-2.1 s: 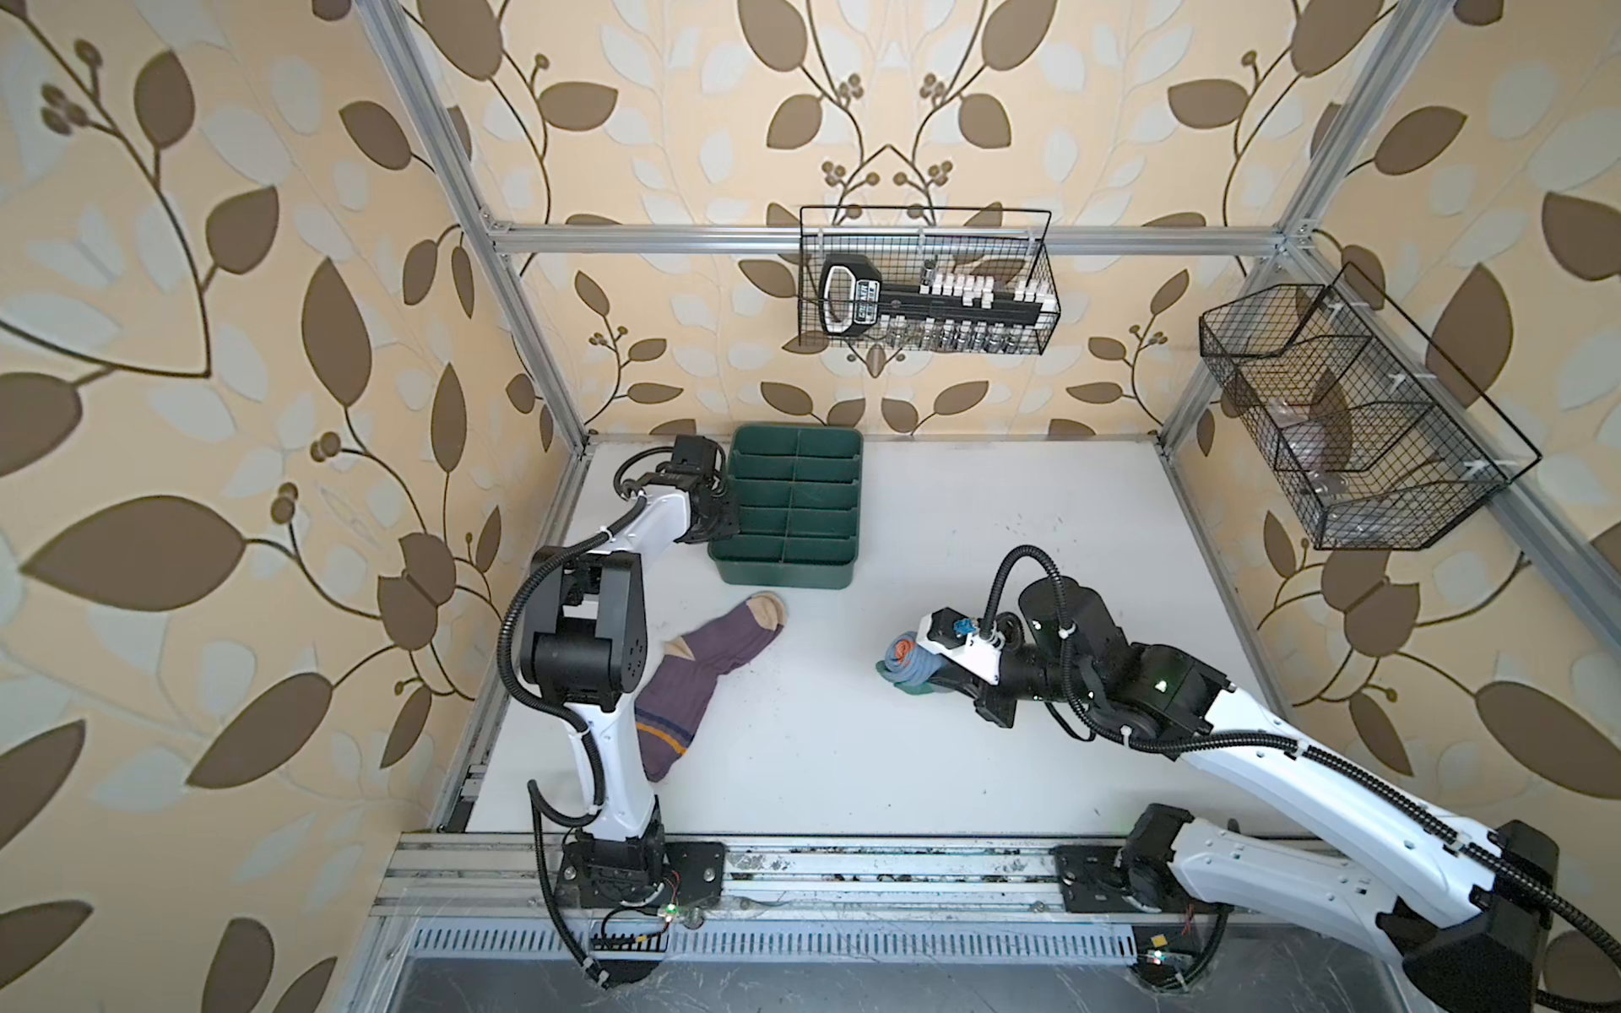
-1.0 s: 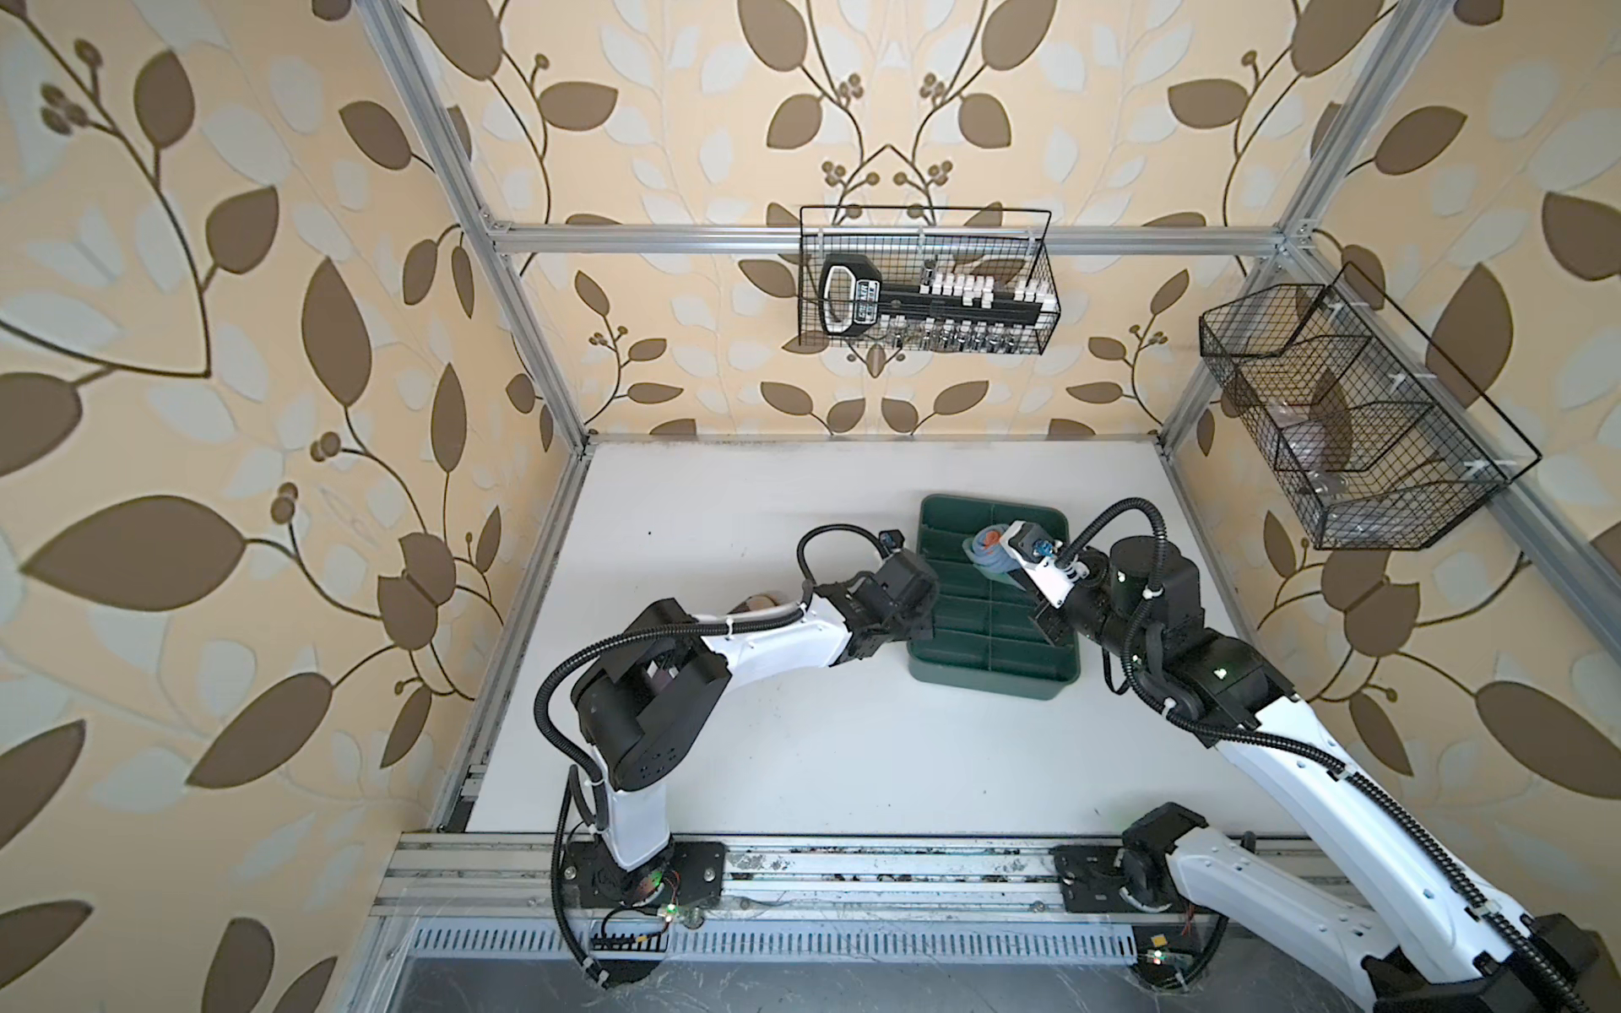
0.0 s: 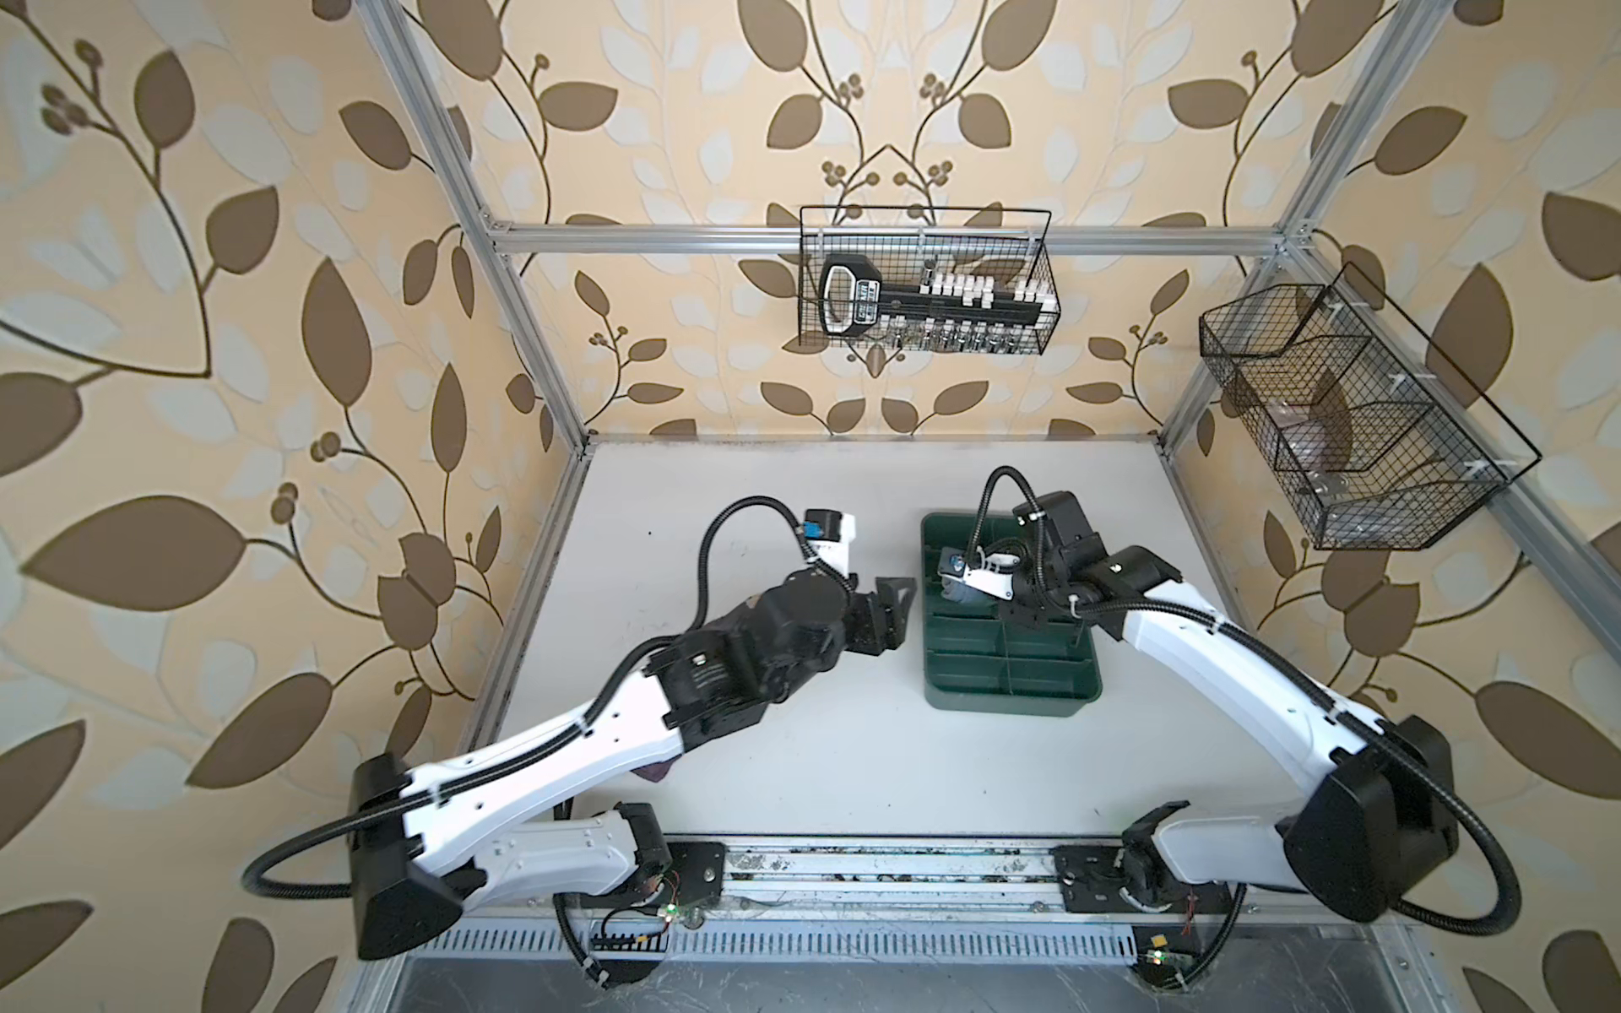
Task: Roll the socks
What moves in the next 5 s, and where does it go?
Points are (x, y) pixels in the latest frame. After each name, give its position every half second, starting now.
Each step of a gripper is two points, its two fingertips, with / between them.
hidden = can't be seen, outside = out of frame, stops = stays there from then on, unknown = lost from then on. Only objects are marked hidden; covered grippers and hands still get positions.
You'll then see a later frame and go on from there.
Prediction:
rolled blue sock: (960, 570) (958, 581) (956, 593) (956, 609) (960, 633) (960, 633) (958, 631) (957, 631) (957, 631) (957, 631) hidden
robot's left gripper: (859, 578)/(912, 583) (764, 621)/(825, 633) (752, 622)/(817, 635) (751, 623)/(817, 636) (744, 621)/(813, 636) (747, 625)/(815, 640) (752, 629)/(820, 645) (720, 624)/(793, 630) (653, 631)/(725, 617) (666, 641)/(741, 626) (686, 653)/(761, 641)
robot's right gripper: (987, 588)/(990, 579) (975, 604)/(975, 595) (964, 562)/(966, 553) (971, 613)/(971, 605) (968, 648)/(967, 640) (965, 648)/(964, 639) (958, 647)/(953, 593) (946, 542)/(979, 481) (994, 545)/(1035, 532) (917, 598)/(957, 584) (916, 633)/(947, 623)

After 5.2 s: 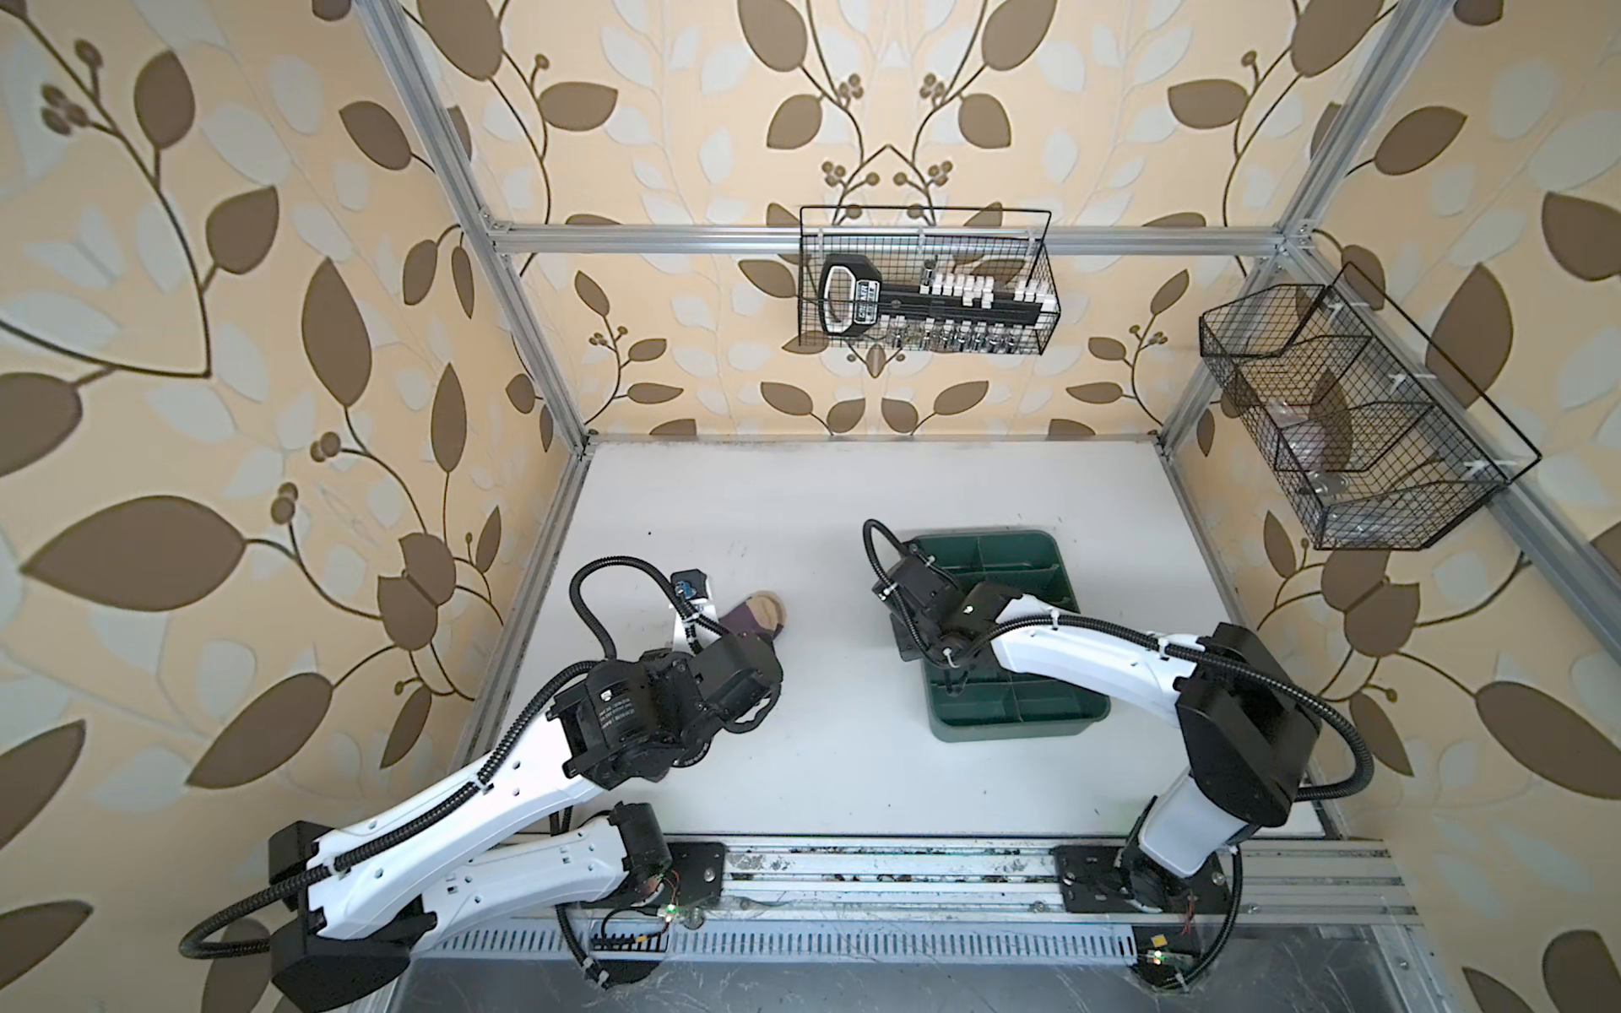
green compartment tray: (1006, 633) (1035, 629) (1102, 631) (1122, 628) stops
purple striped sock: (699, 676) (699, 676) (699, 676) (699, 676) (699, 676) (701, 675) (704, 671) (779, 625) (838, 588) (838, 588) (850, 609)
robot's left gripper: (687, 653)/(763, 641) (681, 656)/(757, 646) (674, 651)/(751, 646) (668, 626)/(741, 615) (655, 632)/(730, 622) (656, 652)/(731, 644) (662, 651)/(735, 645) (671, 645)/(744, 645) (670, 620)/(743, 618) (610, 600)/(691, 586) (616, 606)/(697, 595)
robot's right gripper: (914, 622)/(931, 618) (929, 612)/(932, 611) (1018, 593)/(1021, 593) (942, 585)/(983, 575) (786, 634)/(826, 618) (766, 632)/(796, 624) (784, 607)/(786, 607) (888, 555)/(892, 555) (876, 538)/(912, 521) (751, 625)/(772, 610) (780, 664)/(803, 651)

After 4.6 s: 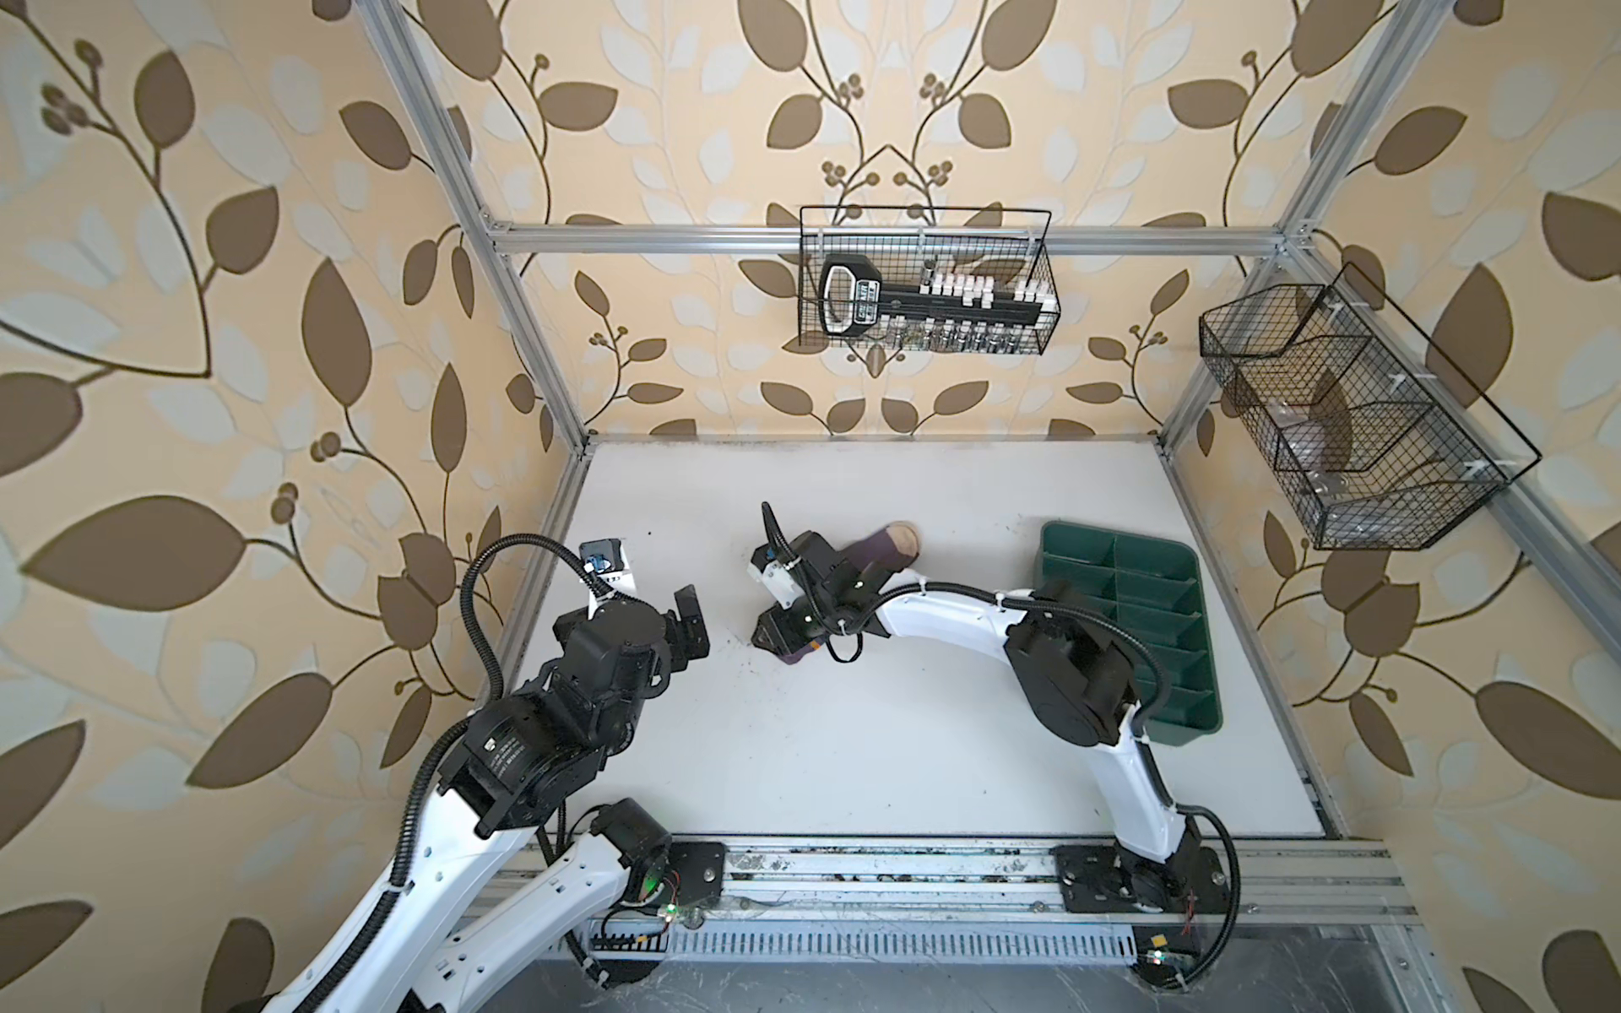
purple striped sock: (838, 588) (853, 615) stops
robot's left gripper: (610, 604)/(691, 591) (618, 605)/(699, 595) (685, 601)/(753, 623) (804, 679)/(826, 740) (847, 700)/(853, 741) (856, 710)/(859, 736) (856, 718)/(857, 719) (839, 685)/(840, 685) (827, 654)/(843, 688) (831, 702)/(838, 743) (833, 699)/(835, 708)
robot's right gripper: (754, 638)/(776, 625) (797, 678)/(819, 664) (855, 697)/(877, 674) (964, 567)/(992, 568) (981, 587)/(1010, 588) (993, 580)/(1022, 581) (997, 583)/(1026, 582) (924, 676)/(946, 647) (940, 652)/(967, 619) (1018, 580)/(1058, 571) (1014, 582)/(1053, 572)

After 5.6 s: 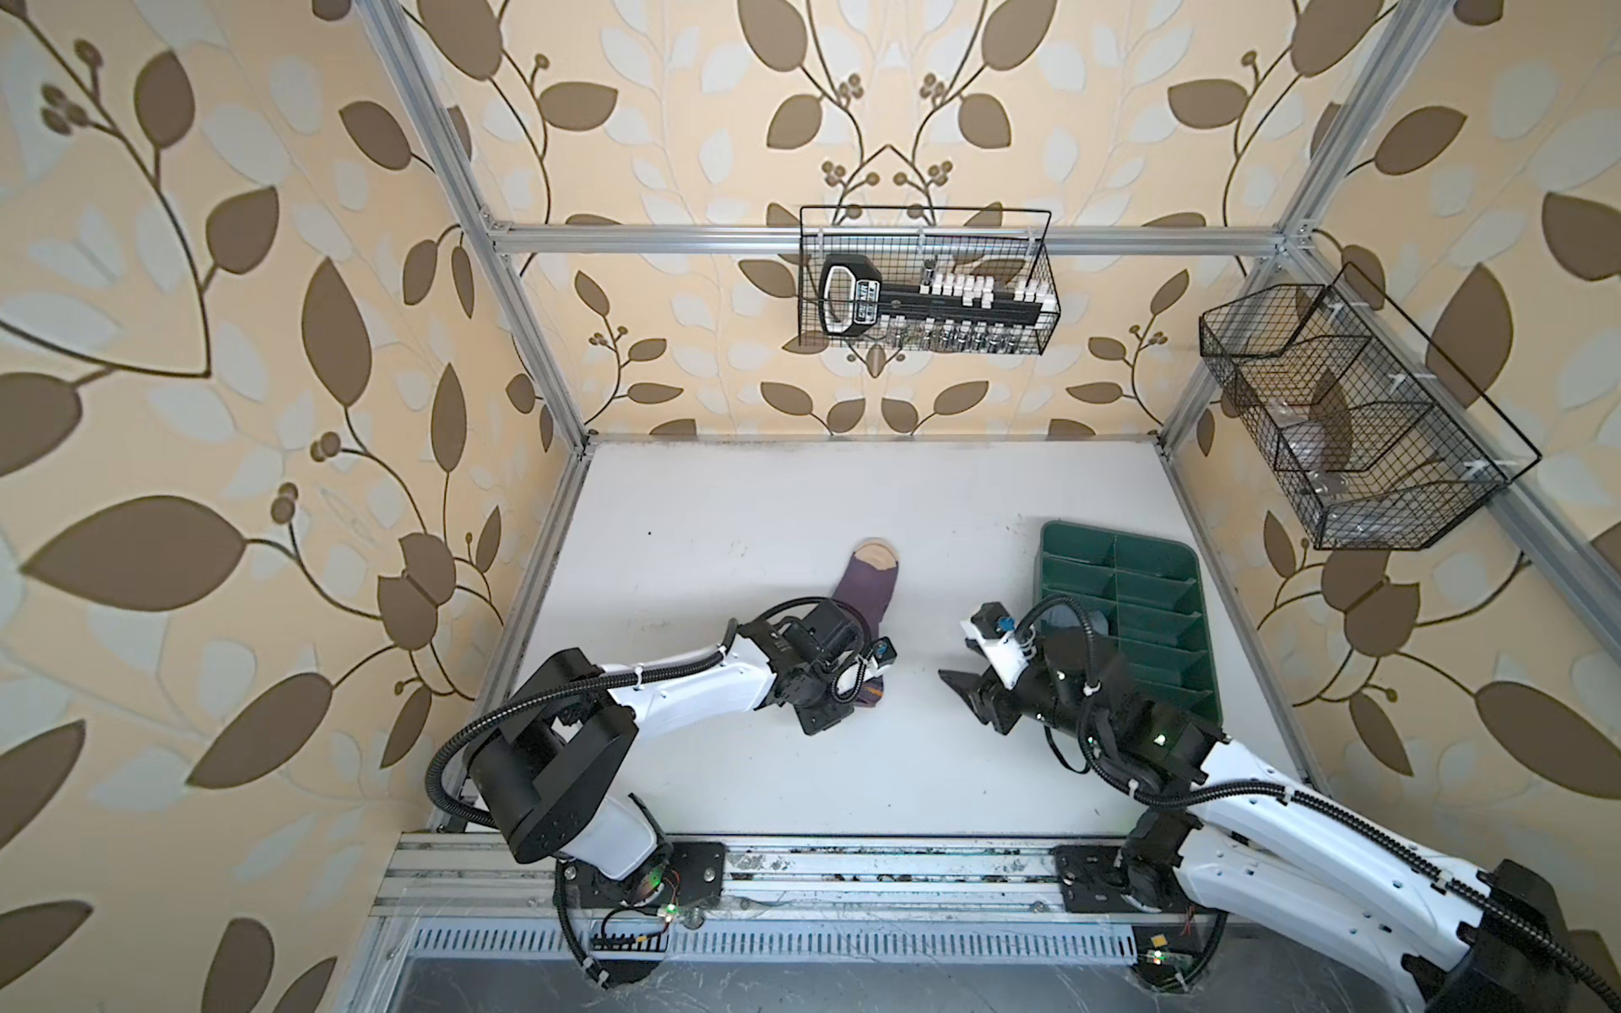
purple striped sock: (859, 623) (859, 623) (859, 623) (859, 623) (857, 626) (854, 637) (848, 656) (849, 655) (854, 651) stops
robot's left gripper: (834, 700)/(835, 702) (838, 705)/(839, 707) (838, 701)/(838, 703) (837, 701)/(838, 703) (832, 707)/(833, 709) (811, 658)/(836, 690) (749, 587)/(790, 625) (795, 644)/(817, 689) (831, 725)/(828, 772) (845, 716)/(844, 745) (843, 710)/(843, 720)
robot's right gripper: (941, 673)/(967, 644) (881, 761)/(891, 718) (863, 726)/(878, 688) (862, 708)/(875, 679) (862, 703)/(863, 700) (849, 707)/(850, 704) (858, 741)/(858, 739) (863, 731)/(864, 729) (868, 726)/(868, 725) stops

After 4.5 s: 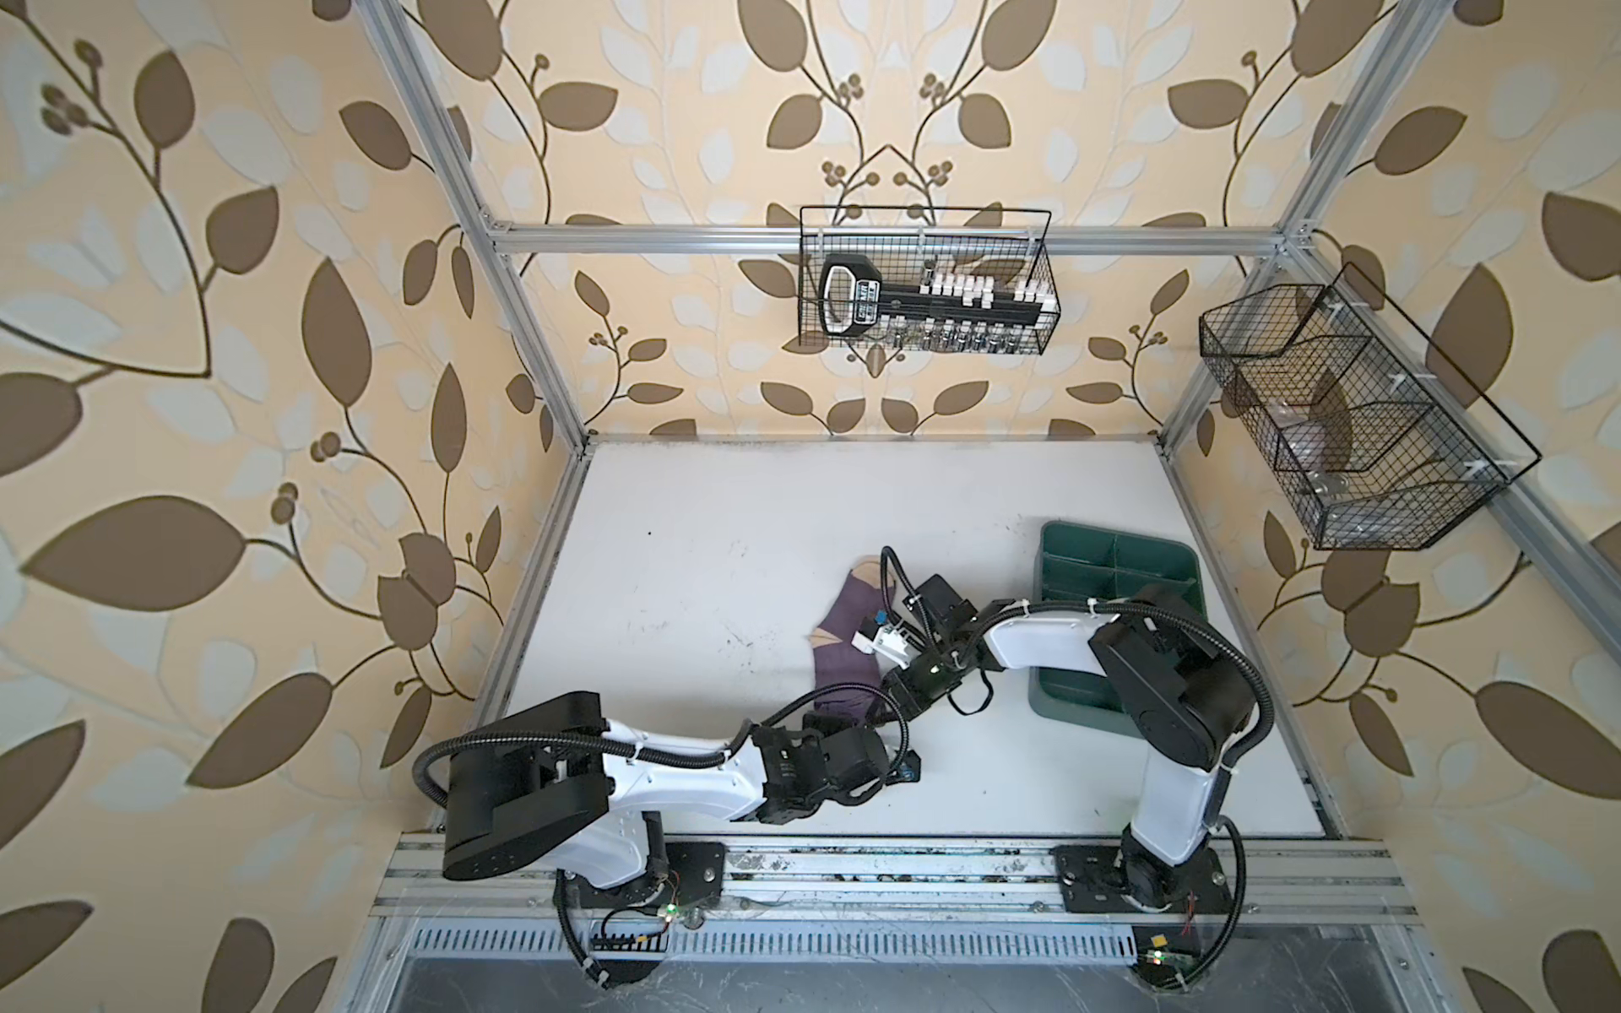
purple striped sock: (854, 643) (854, 641) (852, 642) (850, 644) (848, 646) (848, 646) (848, 650) (859, 679) (866, 695) stops
robot's left gripper: (845, 716)/(844, 745) (843, 710)/(843, 720) (838, 716)/(838, 719) (840, 717)/(841, 720) (847, 720)/(848, 722) (847, 720)/(848, 722) (847, 708)/(852, 716) (787, 611)/(817, 646) (738, 576)/(791, 640) (797, 598)/(833, 670) (851, 743)/(845, 807)
robot's right gripper: (871, 718)/(872, 718) (871, 719)/(873, 718) (898, 666)/(910, 657) (947, 743)/(957, 704) (892, 741)/(890, 707) (858, 716)/(855, 693) (863, 709)/(863, 706) (884, 749)/(883, 746) (892, 789)/(891, 786) stops

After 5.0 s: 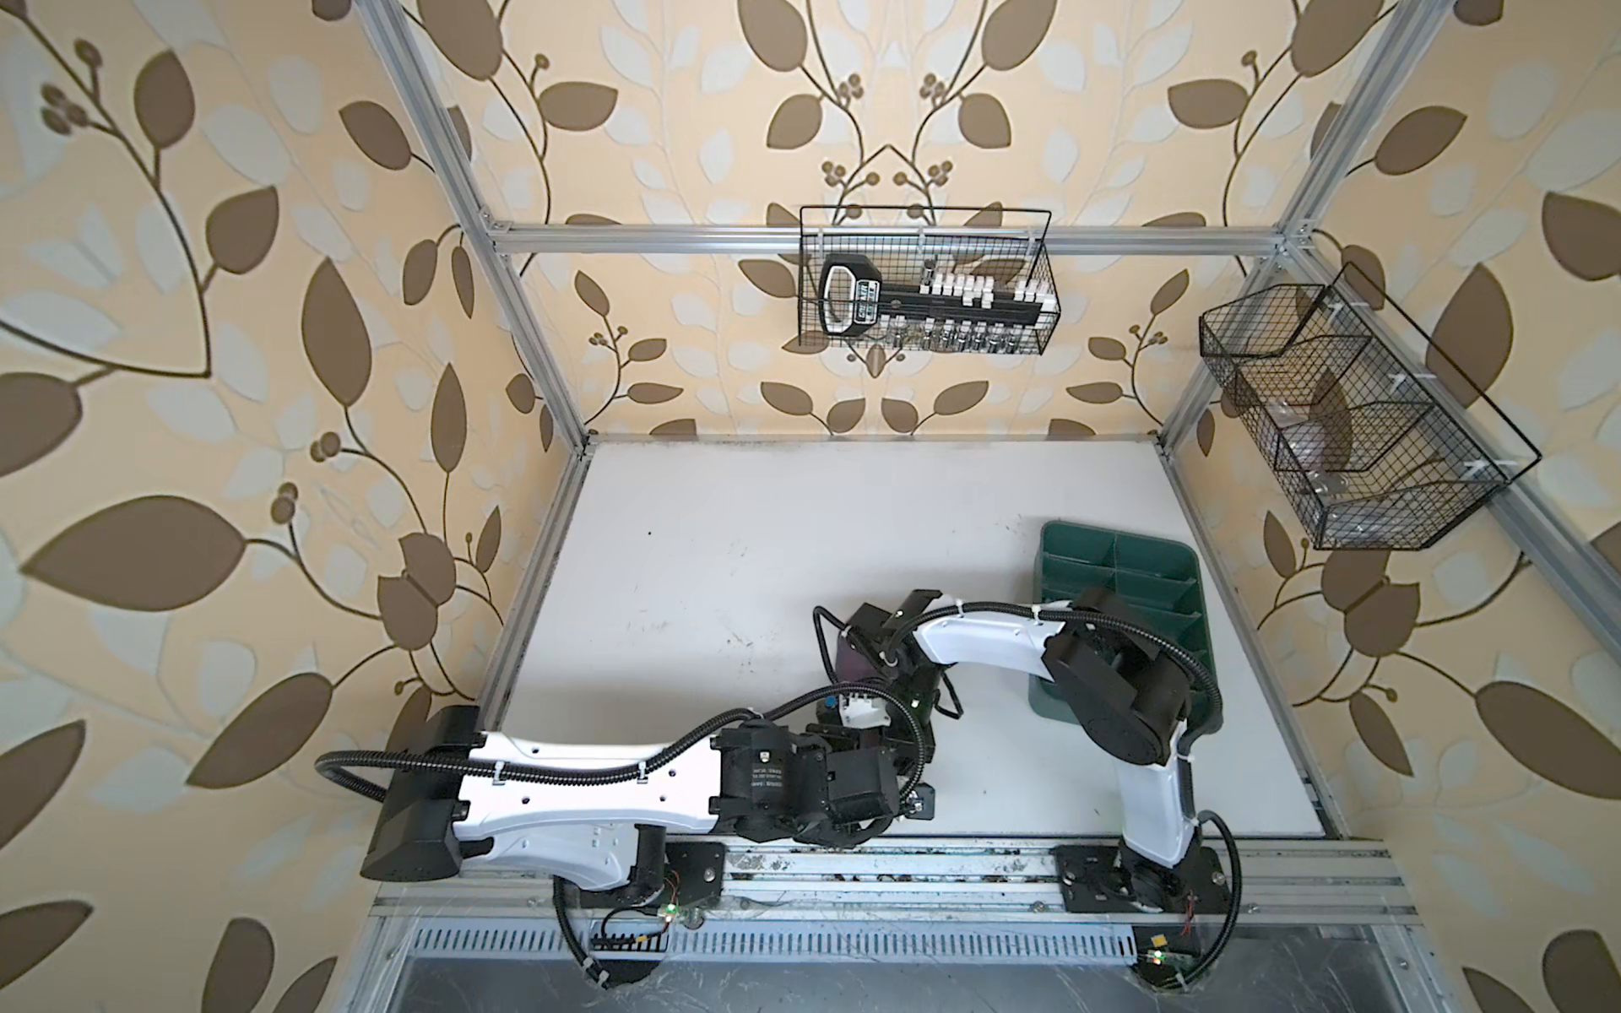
purple striped sock: (871, 702) (871, 684) (875, 658) (876, 641) (869, 636) (864, 634) (864, 630) (864, 628) (864, 630) (864, 639) (868, 655)
robot's left gripper: (850, 743)/(845, 807) (869, 742)/(869, 792) (862, 712)/(864, 741) (865, 714)/(865, 721) (862, 700)/(864, 705) (855, 695)/(857, 699) (854, 684)/(857, 688) (854, 684)/(857, 687) (853, 681)/(859, 688) (799, 579)/(828, 608) (745, 601)/(778, 655)
robot's right gripper: (890, 780)/(890, 778) (888, 760)/(888, 758) (885, 724)/(885, 722) (885, 712)/(885, 710) (916, 627)/(922, 613) (1050, 480)/(1061, 489) (919, 626)/(938, 588) (890, 712)/(882, 680) (876, 677)/(875, 674) (887, 706)/(886, 703) (873, 715)/(873, 712)

